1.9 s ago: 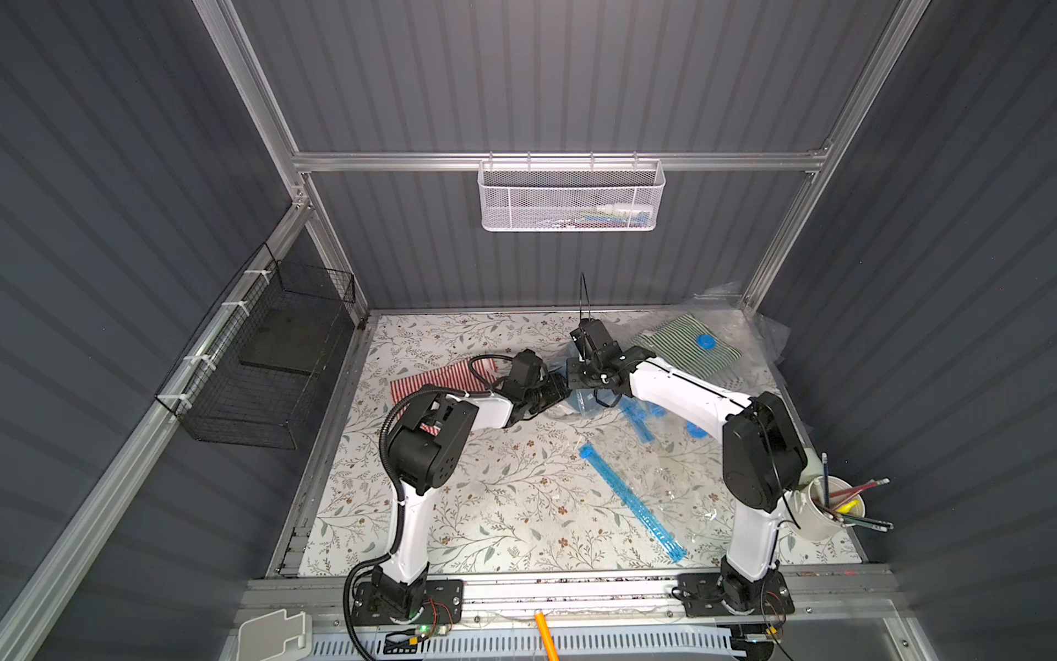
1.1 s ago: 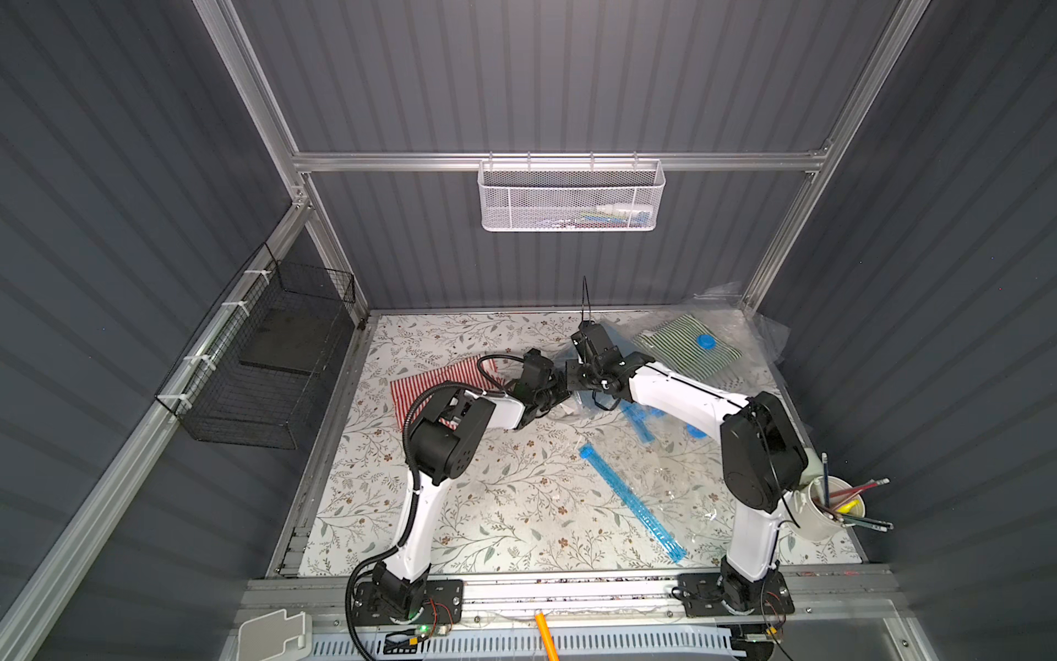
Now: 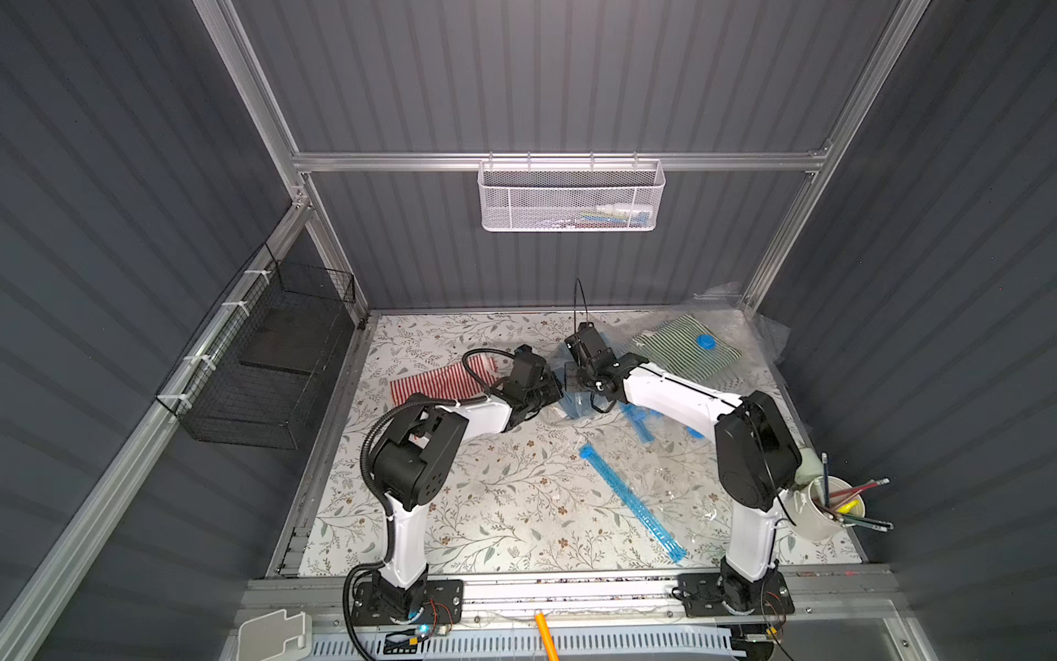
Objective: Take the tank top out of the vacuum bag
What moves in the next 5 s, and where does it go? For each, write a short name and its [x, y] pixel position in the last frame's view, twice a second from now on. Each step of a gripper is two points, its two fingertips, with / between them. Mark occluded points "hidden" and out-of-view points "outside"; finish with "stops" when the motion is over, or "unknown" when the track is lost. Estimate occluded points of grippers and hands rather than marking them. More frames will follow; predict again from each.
blue tank top: [586, 382] [580, 383] [578, 383] [579, 382] [580, 380] [578, 380] [571, 382] [563, 385] stops
clear vacuum bag: [596, 378] [590, 380] [586, 380] [586, 379] [585, 377] [585, 378] [578, 380] [571, 382] stops
robot's left gripper: [559, 383]/[561, 382] [548, 383]/[551, 382] [540, 400]/[560, 392] [540, 399]/[564, 387] [559, 385]/[567, 380] [558, 387]/[559, 386] [550, 383]/[551, 382] [542, 386]/[543, 385] [532, 398]/[533, 397] stops
robot's right gripper: [577, 374]/[578, 374] [580, 375]/[581, 375] [571, 375]/[572, 375] [566, 372]/[567, 372] [560, 367]/[560, 367] [568, 372]/[568, 372] [568, 374]/[569, 374] [566, 380]/[567, 380] [564, 372]/[588, 368] [579, 354]/[613, 350] [565, 350]/[597, 343]

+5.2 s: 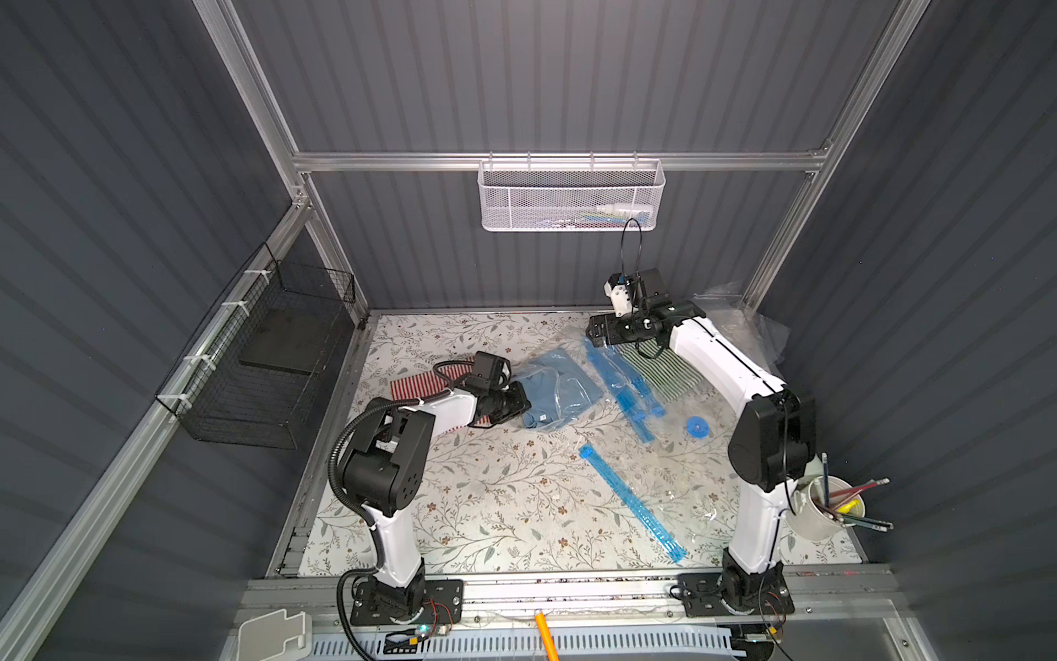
blue tank top: [557, 388] [557, 388] [557, 390] [559, 392] [562, 397] [562, 402] [558, 405] [549, 401] [536, 392] [519, 384] [500, 377]
clear vacuum bag: [568, 383] [568, 383] [570, 383] [577, 382] [591, 379] [609, 374] [628, 371] [639, 374] [630, 377] [619, 379] [612, 380]
robot's left gripper: [530, 404]/[532, 403] [531, 403]/[533, 402] [532, 404]/[534, 403] [533, 403]/[534, 403] [534, 401]/[535, 401] [533, 402]/[534, 401] [529, 402]/[530, 402] [523, 387]/[525, 386] [517, 371]/[518, 370] [500, 371]/[502, 371] [485, 355]/[487, 354]
robot's right gripper: [586, 335]/[619, 330] [593, 357]/[621, 352] [602, 367]/[620, 364] [614, 367]/[615, 367] [650, 349]/[651, 349] [678, 356]/[679, 356] [711, 353]/[712, 353] [708, 360]/[734, 362] [678, 366]/[720, 371] [645, 371]/[682, 372] [645, 375]/[681, 375]

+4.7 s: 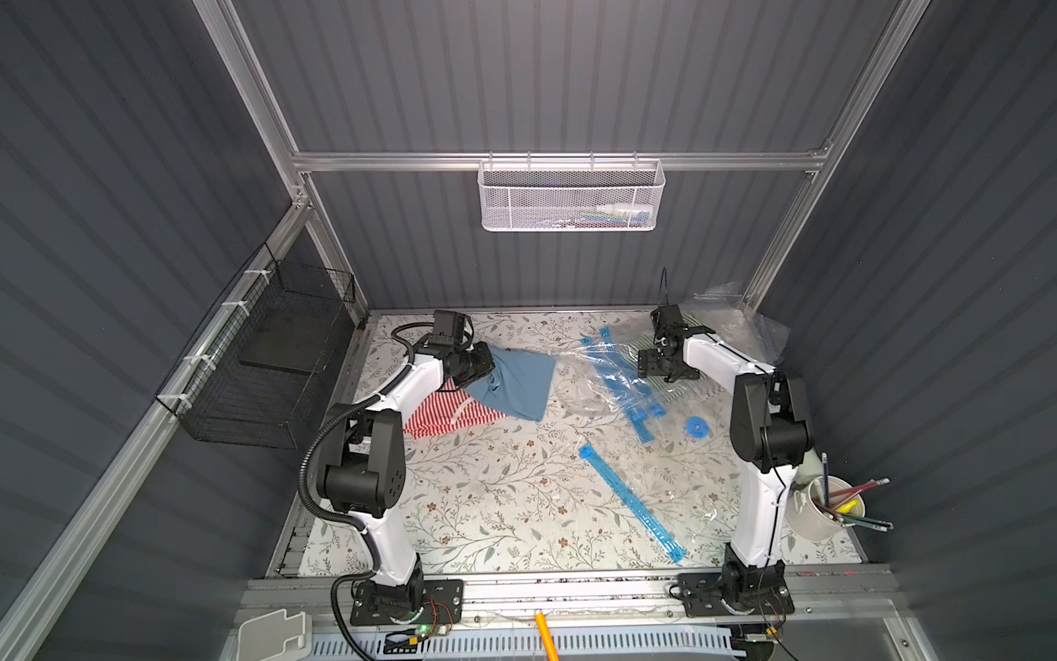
blue tank top: [512, 382] [492, 373] [479, 373] [472, 375] [465, 382] [454, 389] [451, 392] stops
clear vacuum bag: [614, 380] [611, 380] [611, 380] [613, 380] [610, 380] [609, 380] [609, 380] [609, 380] [610, 380] [614, 381] [637, 387]
robot's left gripper: [492, 363]/[493, 362] [476, 352]/[478, 351] [460, 350]/[461, 349] [448, 358]/[450, 357] [431, 377]/[433, 377] [417, 383]/[419, 382] [382, 396]/[421, 384] [416, 362]/[457, 355] [502, 371]/[537, 365] [511, 373]/[544, 367] [513, 375]/[545, 370]
robot's right gripper: [645, 372]/[682, 373] [645, 376]/[681, 376] [644, 376]/[681, 376] [647, 376]/[684, 376] [648, 367]/[687, 367] [648, 367]/[686, 367] [646, 369]/[684, 369] [653, 376]/[692, 378] [655, 387]/[693, 397] [677, 396]/[682, 397] [711, 379]/[712, 380]

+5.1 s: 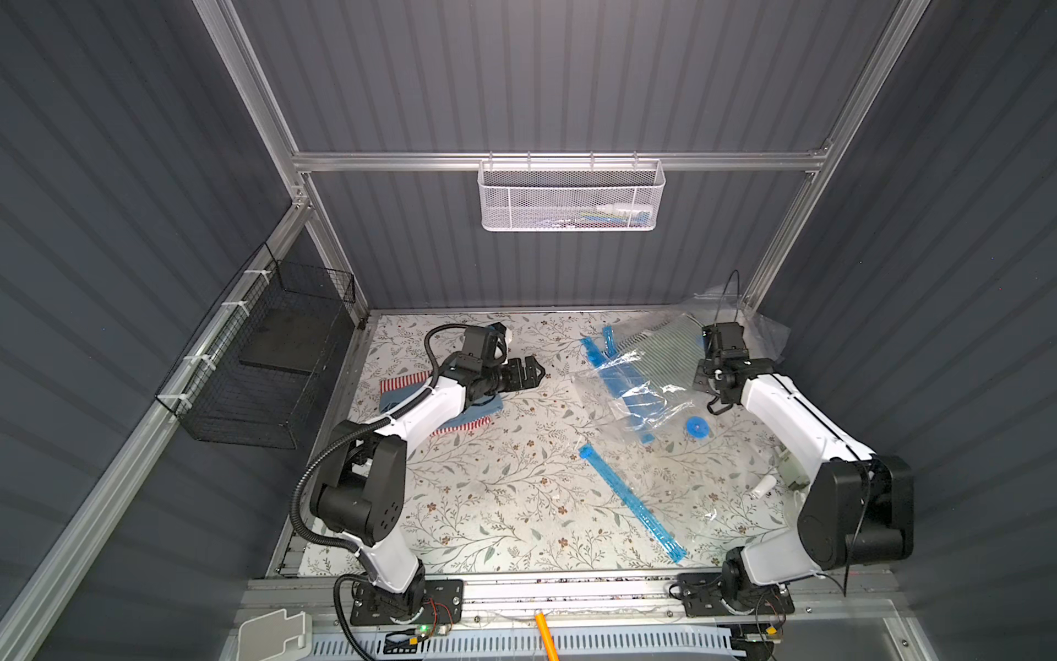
clear vacuum bag: [641, 388] [692, 408] [697, 414] [697, 415] [697, 415] [696, 416] [695, 416] [695, 416] [689, 422] [678, 429] [660, 435]
vacuum bag with green striped garment: [674, 354] [674, 354] [674, 354] [674, 354] [674, 354] [675, 354] [678, 351] [680, 350] [673, 350] [661, 351] [636, 356]
clear vacuum bag with blue zip: [677, 468] [677, 468] [677, 468] [677, 468] [677, 468] [677, 468] [677, 468] [677, 468] [672, 469] [664, 471] [650, 474]
robot's left gripper: [513, 376]/[546, 371] [518, 377]/[550, 372] [520, 381]/[551, 376] [538, 378]/[569, 374] [532, 373]/[564, 369] [529, 385]/[561, 380] [530, 389]/[562, 384] [532, 389]/[563, 383] [532, 391]/[562, 386] [528, 402]/[559, 396] [521, 406]/[553, 401]
robot's right gripper: [719, 382]/[720, 382] [778, 406]/[780, 407] [770, 402]/[812, 427] [686, 365]/[729, 377] [638, 361]/[660, 358] [628, 377]/[646, 370] [629, 381]/[643, 376] [636, 373]/[638, 372] [642, 359]/[643, 359] [624, 361]/[624, 360] [598, 369]/[602, 367]

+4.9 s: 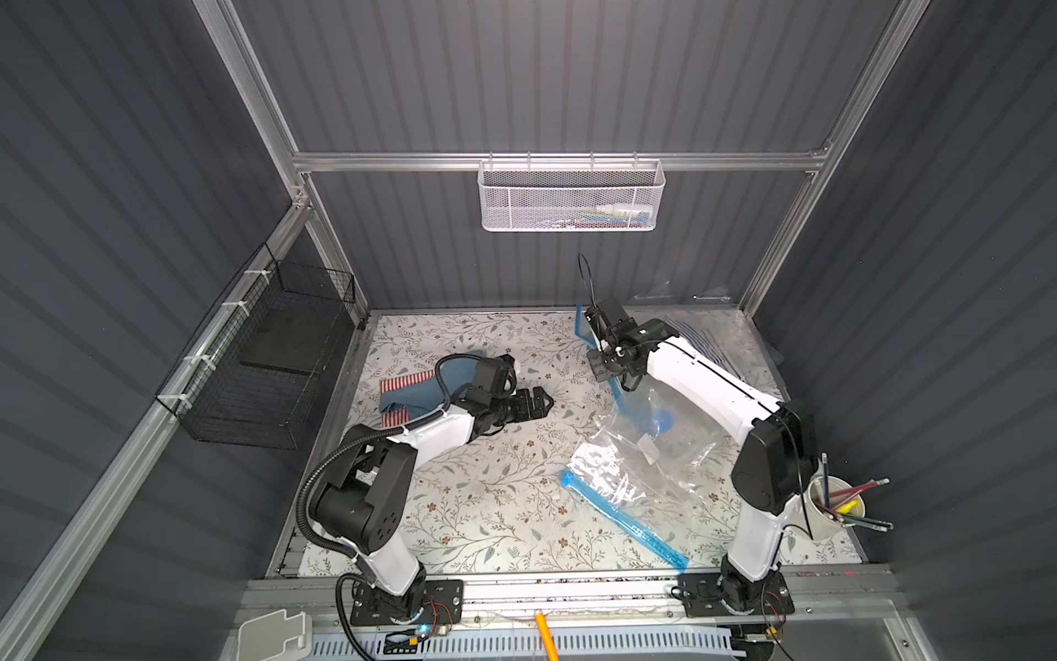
clear vacuum bag: [664, 433] [637, 446] [636, 451] [640, 457] [649, 446] [680, 414] [694, 401] [702, 393] [703, 386] stops
vacuum bag with green striped garment: [641, 354] [608, 370] stops
robot's left gripper: [522, 406]/[554, 401] [517, 408]/[549, 403] [517, 408]/[550, 404] [518, 407]/[551, 404] [516, 406]/[549, 404] [514, 409]/[547, 407] [509, 408]/[543, 407] [484, 404]/[518, 398] stops
robot's right gripper: [606, 363]/[607, 363] [593, 405]/[622, 395] [651, 439]/[695, 441] [661, 473]/[704, 486] [677, 469]/[678, 469] [730, 436]/[731, 436] [695, 384]/[739, 397] [606, 371]/[634, 369] [559, 388]/[577, 383] [558, 395]/[572, 389] [560, 401]/[571, 396]

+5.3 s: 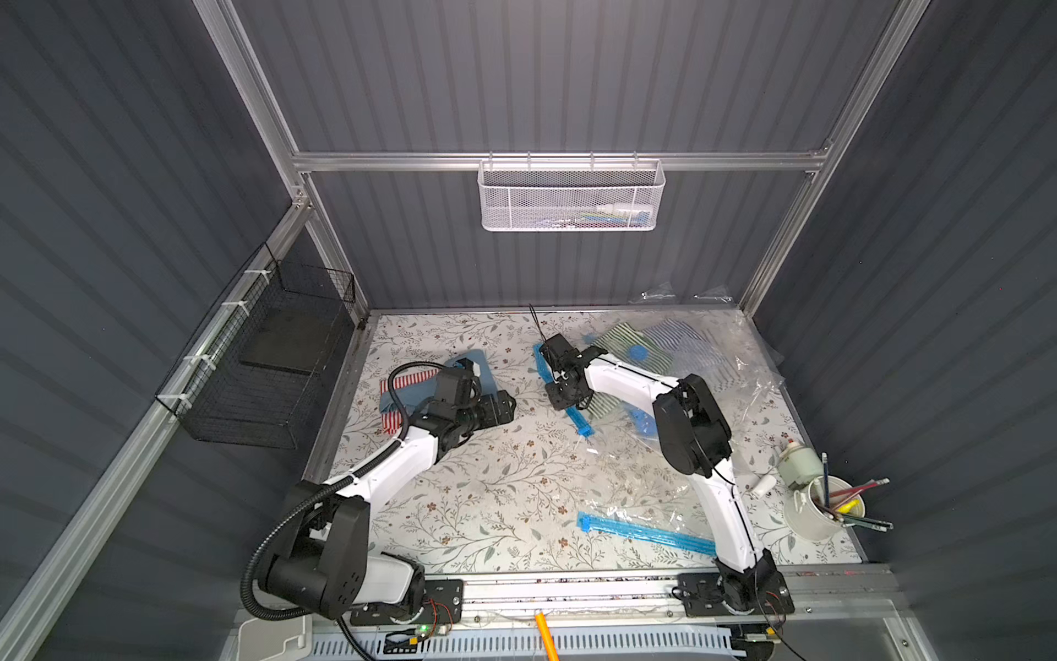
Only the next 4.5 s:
robot's left gripper: [480, 409]/[514, 401] [483, 413]/[517, 405] [484, 413]/[517, 405] [477, 414]/[511, 405] [476, 415]/[510, 405] [476, 417]/[510, 407] [484, 427]/[515, 415] [493, 424]/[520, 410] stops
robot's right gripper: [562, 401]/[566, 399] [562, 400]/[563, 400] [557, 412]/[557, 412] [557, 419]/[576, 408] [557, 425]/[578, 411] [564, 421]/[581, 409] [558, 425]/[580, 410] [558, 423]/[574, 412] [562, 420]/[570, 415] [565, 415]/[566, 415]

